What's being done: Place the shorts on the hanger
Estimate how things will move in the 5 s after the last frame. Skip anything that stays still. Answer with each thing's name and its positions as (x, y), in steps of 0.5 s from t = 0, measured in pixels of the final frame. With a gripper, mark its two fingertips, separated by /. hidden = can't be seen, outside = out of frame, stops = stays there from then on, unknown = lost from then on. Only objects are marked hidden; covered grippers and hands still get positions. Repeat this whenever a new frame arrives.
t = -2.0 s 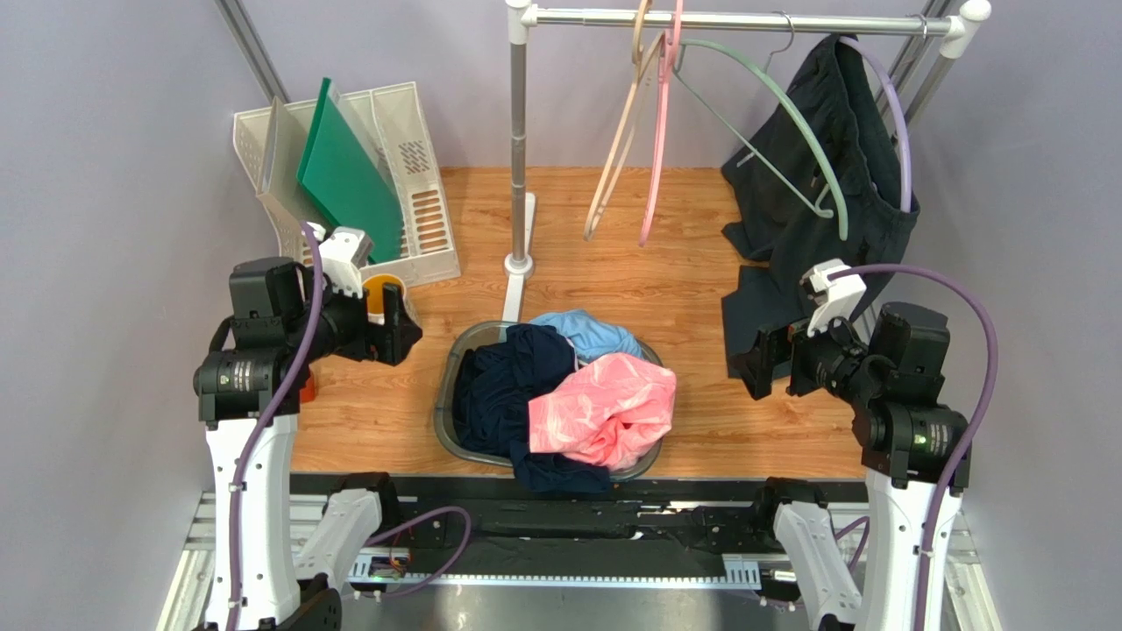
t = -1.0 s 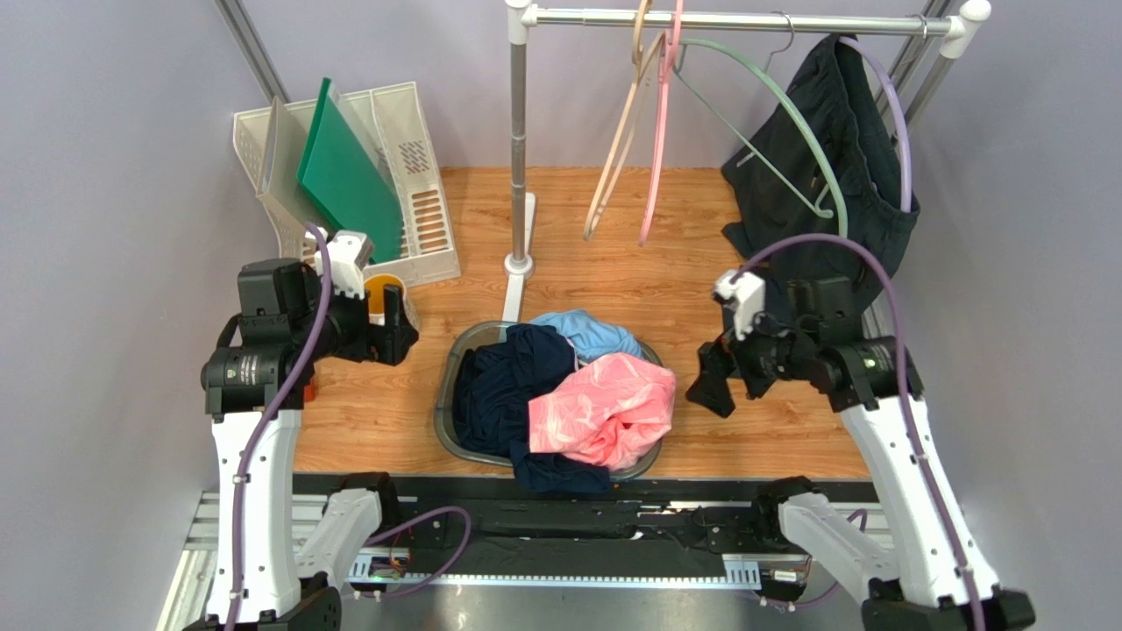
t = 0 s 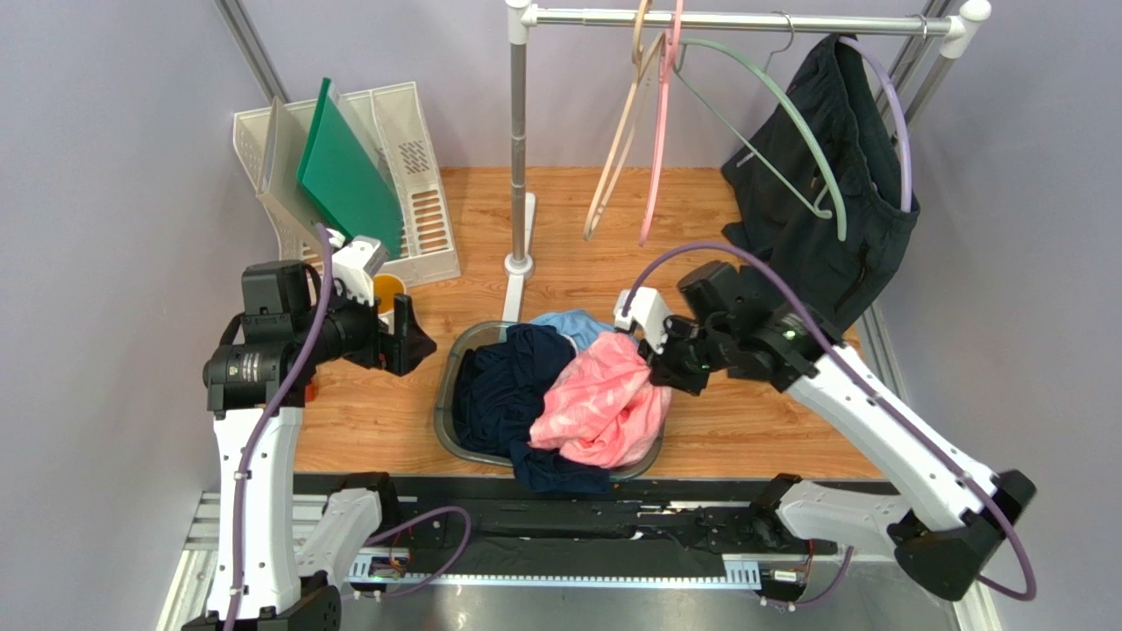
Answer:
pink shorts: (603, 405) (597, 363) (533, 342) (564, 443) (573, 469) (575, 464) (570, 365) (578, 414) (575, 430) (574, 434) (574, 440)
robot's left gripper: (389, 327)/(434, 343) (393, 322)/(437, 341) (394, 301)/(438, 319) (428, 323)/(453, 352) (510, 368)/(513, 409) (533, 415)/(533, 415) (498, 270)/(498, 270) (497, 450)/(495, 454) (500, 368)/(500, 392) (539, 348)/(544, 368) (549, 400)/(549, 401)
robot's right gripper: (655, 379)/(655, 379) (646, 310)/(646, 310) (562, 268)/(562, 268) (645, 455)/(645, 455) (664, 474)/(664, 474) (670, 467)/(670, 467) (664, 326)/(664, 326) (696, 469)/(678, 415) (662, 430)/(665, 376) (621, 396)/(629, 359) (636, 430)/(646, 387)

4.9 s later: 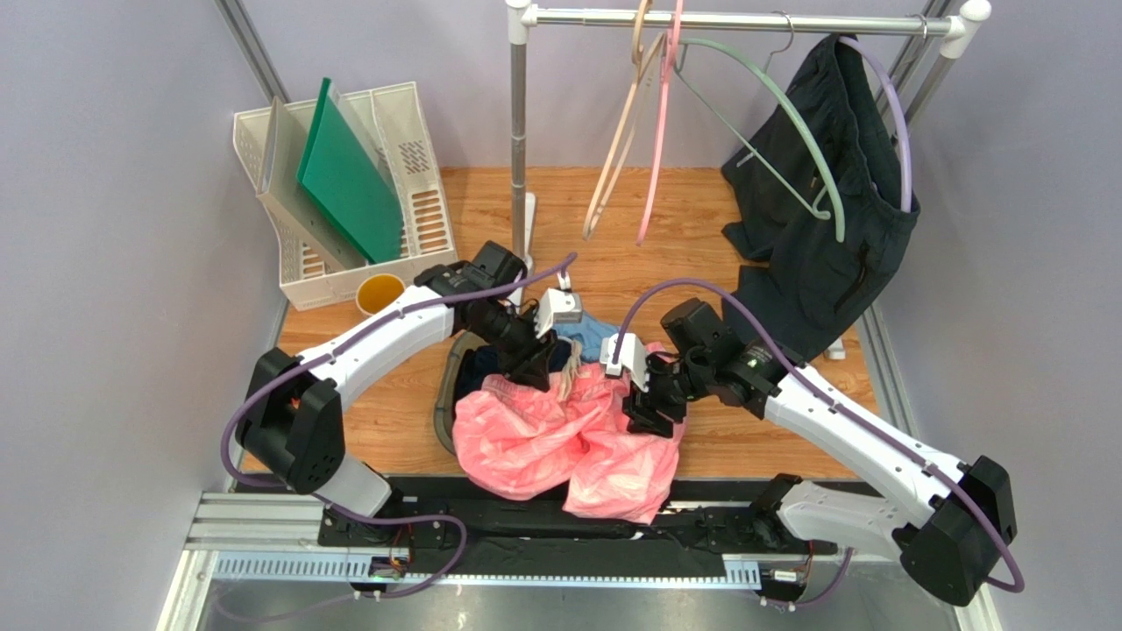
pink shorts: (573, 438) (577, 443) (577, 445) (575, 444) (575, 451) (576, 453) (578, 454) (590, 385) (585, 331) (579, 327) (585, 363)
robot's left gripper: (548, 378)/(549, 389) (540, 420)/(540, 420) (538, 446)/(538, 446) (507, 398)/(505, 426) (472, 390)/(478, 420) (491, 403)/(496, 423) (492, 406)/(500, 420) (497, 354)/(497, 354) (459, 227)/(459, 227) (458, 222)/(458, 222) (493, 377)/(495, 401)
robot's right gripper: (630, 430)/(633, 399) (654, 388)/(680, 352) (637, 375)/(659, 348) (647, 371)/(647, 371) (670, 405)/(670, 405) (671, 412)/(671, 412) (671, 412)/(671, 412) (676, 371)/(676, 371) (678, 209)/(678, 209) (660, 257)/(660, 257) (663, 318)/(663, 318)

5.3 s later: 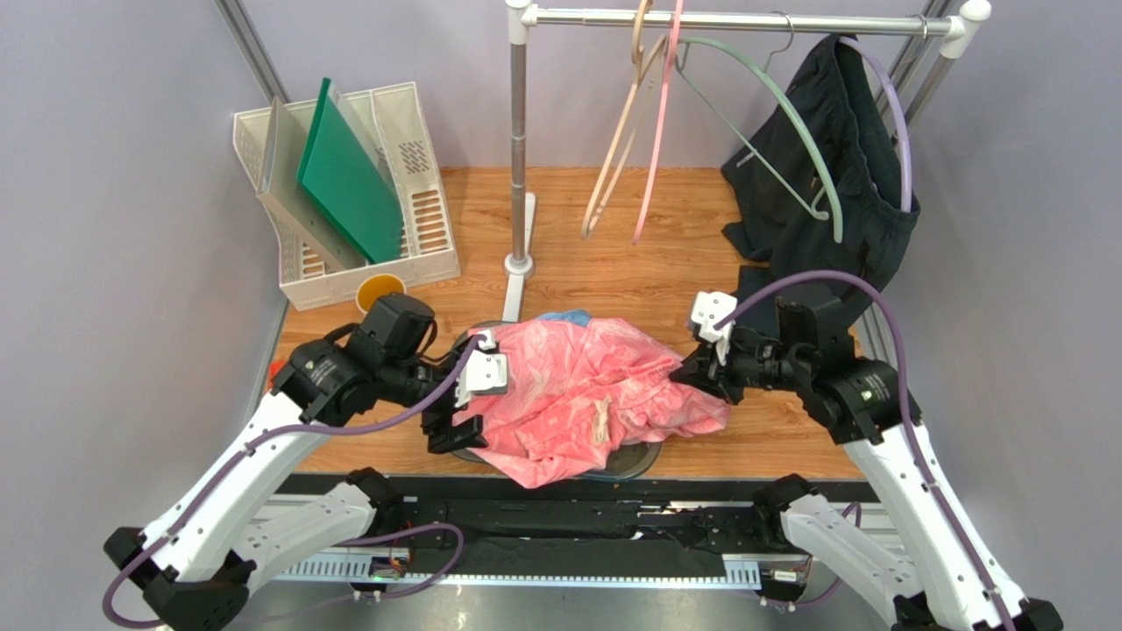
pink shorts: (587, 396) (582, 396) (580, 398) (580, 398) (580, 398) (580, 398) (580, 398) (586, 378) (598, 331) (593, 331) (580, 379)
robot's left gripper: (489, 393)/(489, 443) (523, 420)/(522, 447) (531, 424)/(534, 451) (524, 425)/(528, 451) (545, 417)/(547, 434) (549, 417)/(551, 428) (550, 419)/(553, 439) (541, 404)/(541, 404) (507, 198)/(507, 198) (511, 261)/(511, 261) (509, 369)/(509, 369)
robot's right gripper: (672, 373)/(672, 373) (687, 385)/(687, 385) (702, 415)/(702, 415) (705, 423)/(705, 423) (705, 423)/(705, 423) (705, 421)/(705, 421) (707, 422)/(707, 422) (706, 404)/(706, 404) (713, 233)/(713, 233) (651, 240)/(651, 240) (621, 372)/(621, 372)

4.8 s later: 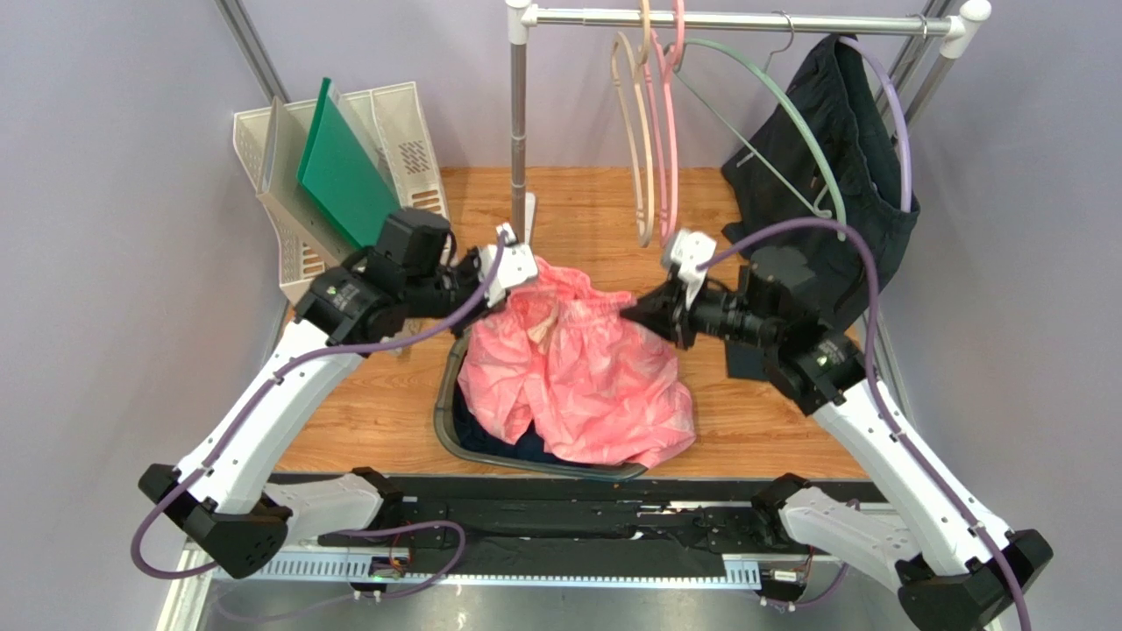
pink shorts: (579, 370) (582, 392) stops
green hanger: (773, 119) (773, 119) (773, 119) (773, 119) (773, 119) (761, 118) (749, 112) (759, 191) (755, 276) (696, 324) (611, 362)
robot's left gripper: (505, 307)/(505, 307) (514, 397)/(514, 399) (510, 321)/(517, 378) (497, 280)/(515, 332) (498, 280)/(516, 332) (498, 284)/(516, 335) (496, 285)/(515, 335) (496, 286)/(517, 333) (499, 317)/(521, 359) (493, 320)/(511, 371) (493, 310)/(507, 364)
robot's right gripper: (623, 310)/(623, 310) (626, 398)/(627, 390) (663, 376)/(683, 320) (720, 224)/(781, 179) (764, 153)/(827, 128) (751, 197)/(778, 186) (764, 186)/(766, 185) (776, 227)/(778, 226) (782, 353)/(784, 351) (753, 383)/(755, 381) (706, 399)/(707, 396)

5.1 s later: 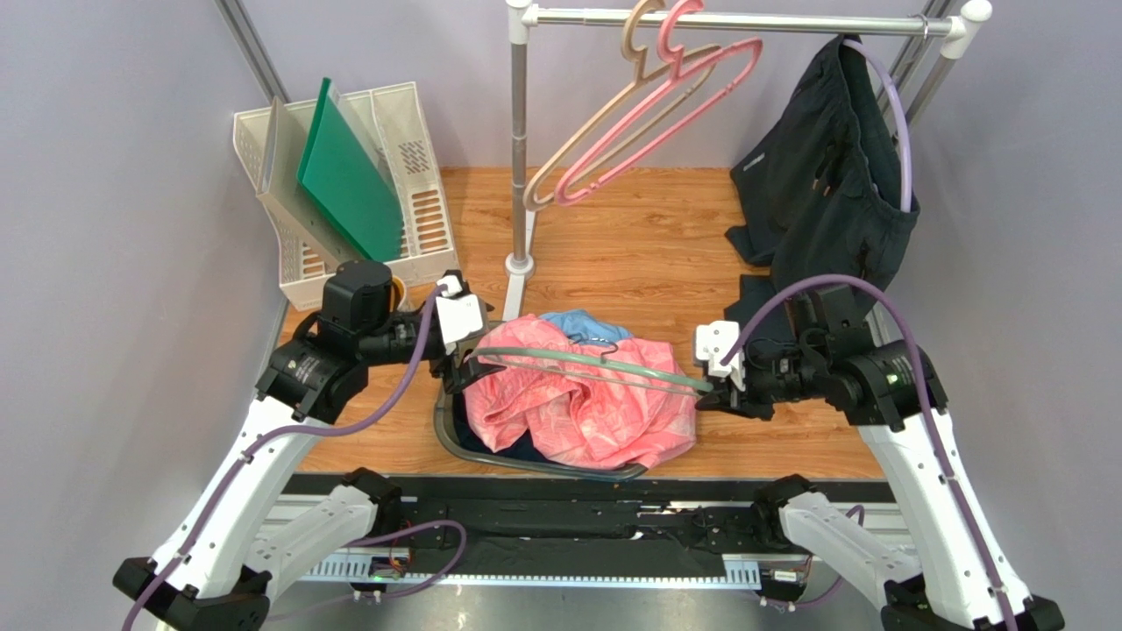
green hanger: (594, 370) (604, 385) (617, 379) (634, 384) (690, 416) (696, 404) (685, 397) (668, 377) (642, 372) (608, 368) (591, 372)
robot's left gripper: (495, 311)/(507, 365) (520, 387)/(520, 387) (533, 383)/(533, 383) (533, 361)/(536, 386) (487, 388)/(489, 412) (489, 401)/(491, 421) (493, 398)/(496, 412) (488, 388)/(488, 388) (478, 382)/(478, 382) (492, 359)/(492, 359) (520, 358)/(520, 358)
robot's right gripper: (699, 401)/(699, 398) (692, 432)/(693, 375) (635, 399)/(636, 351) (623, 368)/(623, 368) (687, 408)/(687, 408) (683, 399)/(683, 399) (675, 393)/(675, 393) (662, 375)/(662, 375) (634, 370)/(634, 370) (598, 362)/(598, 362) (571, 371)/(571, 371)

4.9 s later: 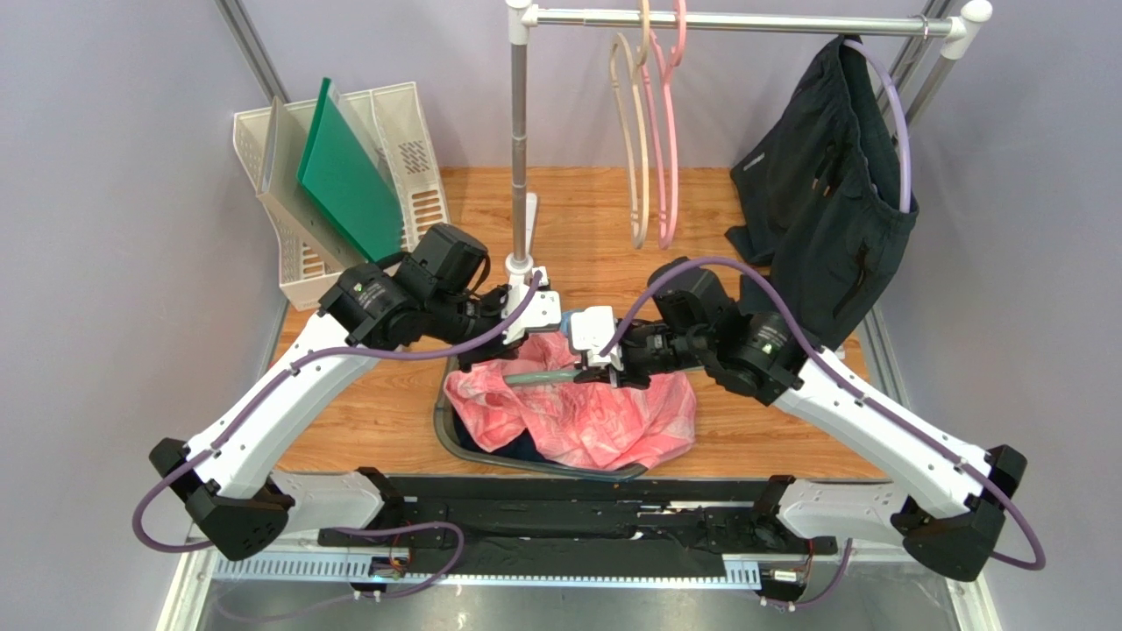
green hanger: (591, 373) (593, 368) (594, 365) (594, 348) (577, 321) (572, 313) (572, 312) (568, 308) (570, 313) (573, 327) (564, 344)
robot's left gripper: (517, 356)/(517, 356) (516, 366)/(516, 367) (476, 320)/(480, 378) (513, 363)/(513, 364) (500, 349)/(501, 352) (502, 349)/(503, 352) (501, 350)/(503, 353) (494, 352)/(495, 356) (487, 352)/(488, 356) (480, 370)/(480, 375) (481, 374)/(482, 378)
robot's right gripper: (575, 374)/(575, 374) (574, 364)/(574, 364) (574, 359)/(574, 358) (574, 354)/(574, 353) (639, 415)/(639, 382) (596, 473)/(583, 438) (594, 459)/(581, 429) (616, 401)/(616, 401) (685, 347)/(685, 347) (699, 342)/(699, 342) (697, 414)/(703, 374)

